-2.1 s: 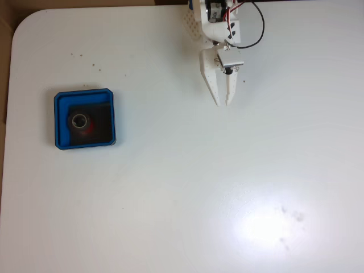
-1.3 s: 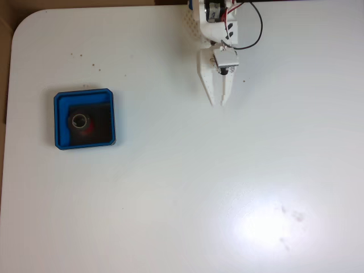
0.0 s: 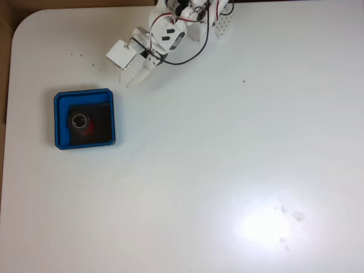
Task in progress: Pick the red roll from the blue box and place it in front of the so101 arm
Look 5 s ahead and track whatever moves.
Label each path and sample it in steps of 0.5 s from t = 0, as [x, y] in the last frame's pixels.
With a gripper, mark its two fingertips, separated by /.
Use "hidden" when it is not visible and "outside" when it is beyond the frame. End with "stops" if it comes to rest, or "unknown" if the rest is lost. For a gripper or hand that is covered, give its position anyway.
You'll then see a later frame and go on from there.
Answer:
red tape roll: [81, 123] [81, 123] [81, 123] [81, 123] [81, 123] [81, 123] [84, 122] [88, 120] stops
white robot gripper: [120, 82]/[127, 87] [101, 92]/[108, 96] [83, 101]/[89, 106] [69, 108]/[75, 114] [67, 109]/[73, 115] [71, 110]/[78, 118] [75, 111]/[83, 119] [78, 112]/[86, 120] [81, 113]/[89, 121] [82, 113]/[90, 121] [82, 113]/[87, 119]

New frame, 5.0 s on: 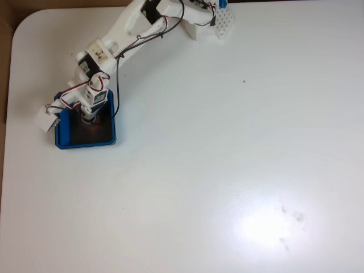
red tape roll: [90, 118] [83, 115] [71, 110] [110, 108] [176, 111] [211, 110] [227, 106] [221, 108] [214, 107] stops
white robot gripper: [82, 113]/[87, 119] [74, 109]/[80, 115] [62, 102]/[68, 109] [99, 102]/[108, 107] [165, 108]/[175, 111] [200, 110]/[210, 110] [216, 108]/[226, 106] [211, 110]/[220, 108] [204, 109]/[213, 108] stops

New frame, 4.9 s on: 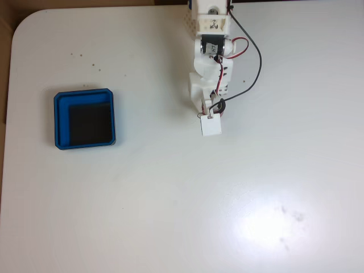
white robot gripper: [204, 109]/[213, 108] [204, 107]/[213, 106] [204, 107]/[213, 106] [204, 107]/[214, 106] [203, 106]/[215, 105] [202, 99]/[214, 99] [204, 101]/[216, 100] [206, 104]/[218, 104] [206, 106]/[217, 105] [206, 106]/[216, 105] [206, 106]/[214, 105]

